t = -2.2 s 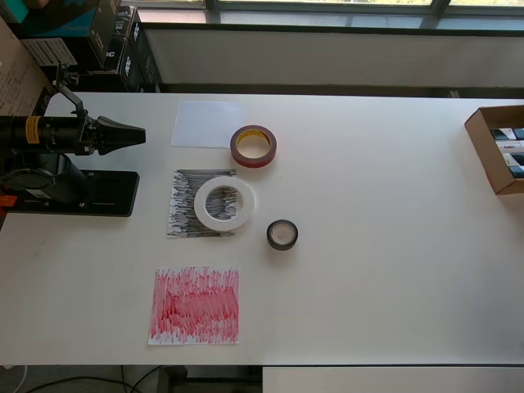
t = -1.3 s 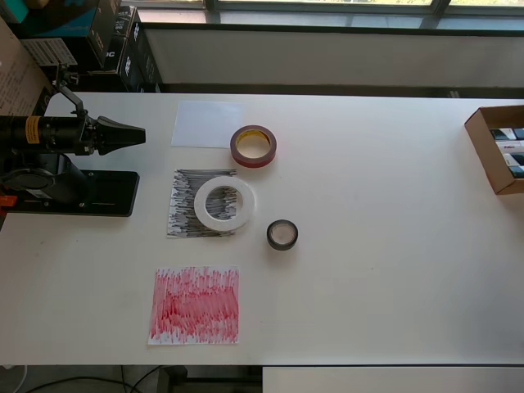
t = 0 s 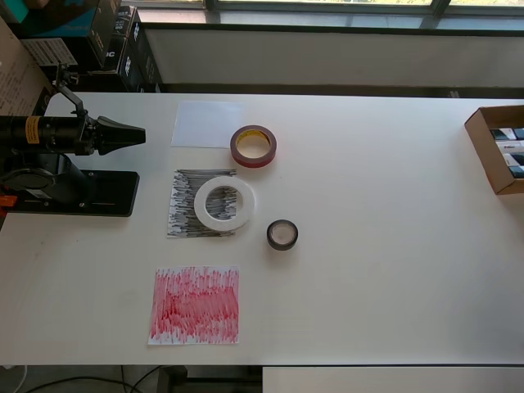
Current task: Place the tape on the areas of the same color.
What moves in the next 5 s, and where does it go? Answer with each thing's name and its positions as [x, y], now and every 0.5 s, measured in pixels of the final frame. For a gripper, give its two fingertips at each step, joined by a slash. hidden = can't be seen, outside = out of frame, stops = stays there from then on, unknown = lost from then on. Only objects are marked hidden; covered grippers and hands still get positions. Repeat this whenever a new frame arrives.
robot's right gripper: [144, 135]/[144, 135] [144, 135]/[144, 135] [144, 133]/[144, 133] [152, 92]/[152, 93] [215, 51]/[215, 51] [243, 75]/[243, 75] [227, 114]/[227, 114] [238, 135]/[238, 135] [250, 143]/[250, 144] [255, 149]/[255, 154] [253, 149]/[254, 159]

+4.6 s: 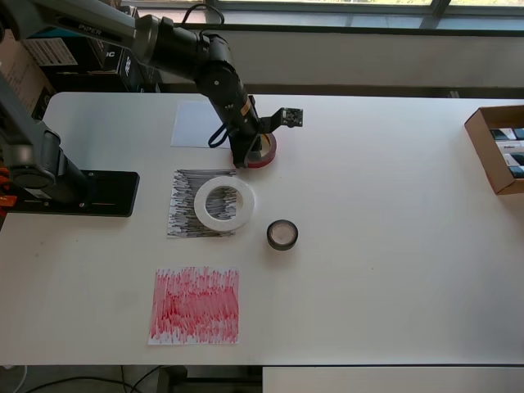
red tape roll: [253, 147] [253, 147] [253, 147] [253, 147] [254, 148] [260, 156] [254, 192] [228, 243] [210, 264] [192, 286] [188, 297]
robot's right gripper: [256, 149]/[256, 155] [253, 150]/[255, 161] [256, 150]/[258, 160] [254, 156]/[256, 167] [256, 162]/[256, 167] [260, 164]/[260, 167] [262, 206]/[261, 211] [206, 274]/[204, 279] [177, 306]/[173, 312] [174, 314]/[170, 319] [183, 331]/[179, 336]

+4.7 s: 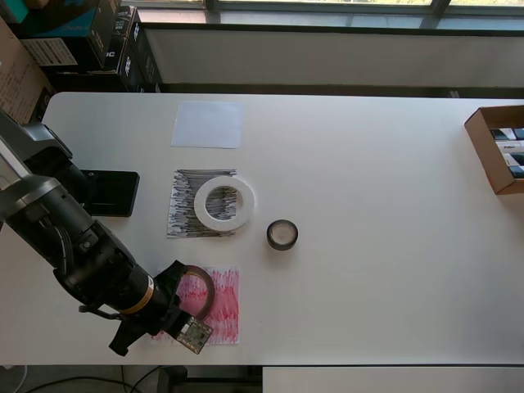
red tape roll: [185, 295] [189, 299] [194, 304] [196, 306] [199, 303] [203, 298] [200, 298] [197, 299] stops
robot's right gripper: [175, 315]/[171, 320] [181, 336]/[177, 341] [183, 331]/[180, 337] [186, 326]/[183, 331] [189, 323]/[186, 328] [192, 320]/[188, 326] [189, 318]/[186, 323] [183, 315]/[180, 321] [189, 324]/[185, 329] stops

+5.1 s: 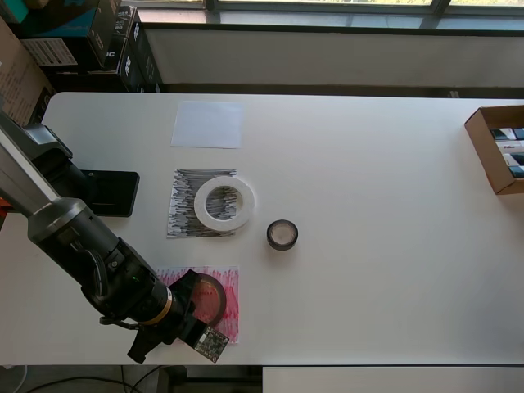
robot's right gripper: [188, 319]/[183, 327] [191, 321]/[183, 334] [236, 308]/[229, 325] [262, 233]/[262, 246] [264, 212]/[266, 223] [249, 207]/[251, 219] [225, 220]/[226, 231] [223, 221]/[225, 232] [222, 222]/[224, 232] [220, 217]/[222, 228] [220, 217]/[221, 228]

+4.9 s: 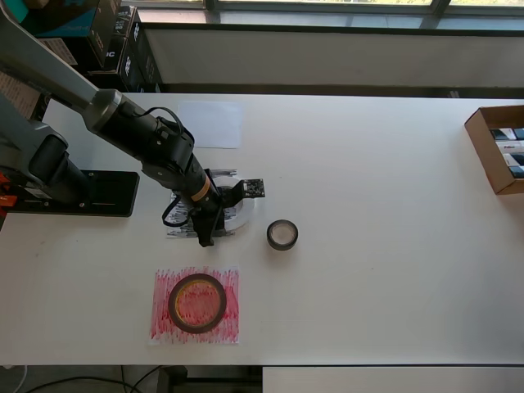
white tape roll: [224, 204] [224, 204] [224, 205] [224, 205] [228, 209] [231, 213] [237, 175] [244, 127] [216, 115] [209, 120] [208, 122]
robot's right gripper: [220, 217]/[221, 228] [217, 217]/[218, 228] [218, 216]/[218, 229] [222, 218]/[221, 231] [224, 227]/[222, 240] [224, 230]/[224, 237] [260, 212]/[260, 220] [262, 139]/[265, 145] [223, 122]/[227, 125] [220, 131]/[223, 135] [218, 130]/[222, 134]

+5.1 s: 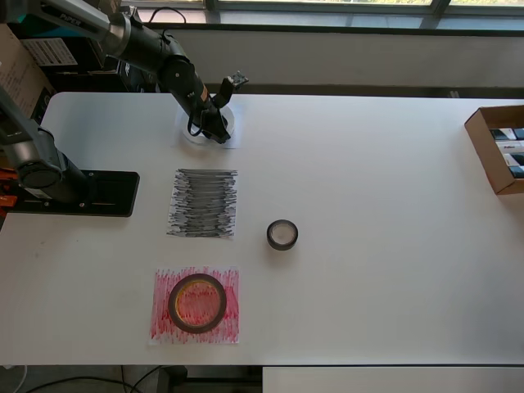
robot's right gripper: [218, 133]/[222, 137] [218, 130]/[222, 133] [218, 129]/[222, 132] [218, 129]/[222, 132] [216, 130]/[222, 135] [221, 129]/[227, 135] [250, 120]/[255, 128] [262, 190]/[262, 201] [257, 242]/[255, 254] [263, 208]/[261, 220] [289, 215]/[287, 226]

